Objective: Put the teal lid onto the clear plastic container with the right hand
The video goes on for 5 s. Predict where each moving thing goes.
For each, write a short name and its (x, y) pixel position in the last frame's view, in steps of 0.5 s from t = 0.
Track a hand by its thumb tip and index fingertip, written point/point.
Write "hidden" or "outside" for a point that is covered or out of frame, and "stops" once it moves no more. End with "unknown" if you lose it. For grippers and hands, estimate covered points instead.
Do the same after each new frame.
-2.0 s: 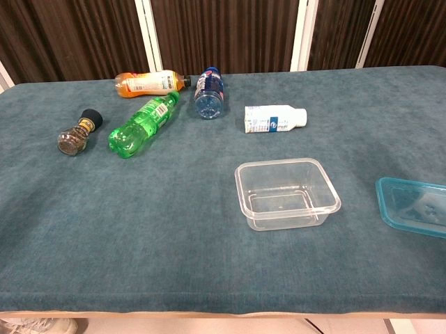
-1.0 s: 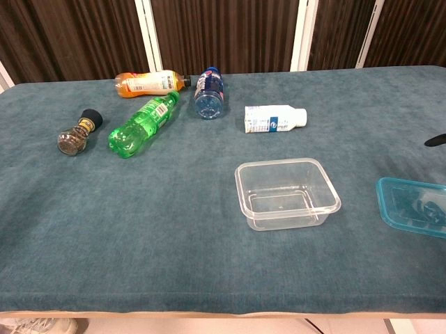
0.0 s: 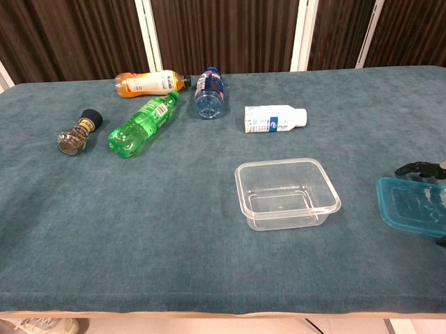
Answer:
teal lid: (427, 207) (425, 205) (424, 191) (403, 173) (351, 175) (305, 182) (296, 184) (296, 184) (288, 185) (288, 183) (289, 178)
right robot hand: (436, 242)/(395, 173) (431, 240)/(394, 173) (428, 225)/(397, 165) (411, 210)/(380, 157) (364, 213)/(325, 161) (318, 218)/(282, 170) (309, 219)/(272, 167) (309, 218)/(266, 155) (300, 218)/(259, 151) stops

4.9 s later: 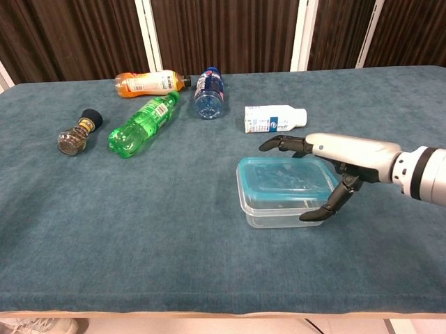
clear plastic container: (286, 192) (292, 186) stops
right robot hand: (300, 218)/(260, 149) (303, 209)/(264, 147) (319, 214)/(275, 148) (316, 183)/(277, 122) (289, 181)/(270, 161) (283, 185)/(266, 168) (286, 183)/(269, 169) (289, 192)/(268, 171) (286, 215)/(257, 189) (283, 224)/(251, 197) (282, 225)/(250, 198)

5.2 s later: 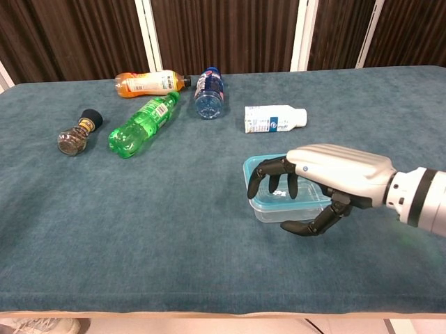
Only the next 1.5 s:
right robot hand: (282, 225)/(250, 198) (282, 226)/(251, 199) (282, 228)/(251, 201) (307, 197)/(271, 157)

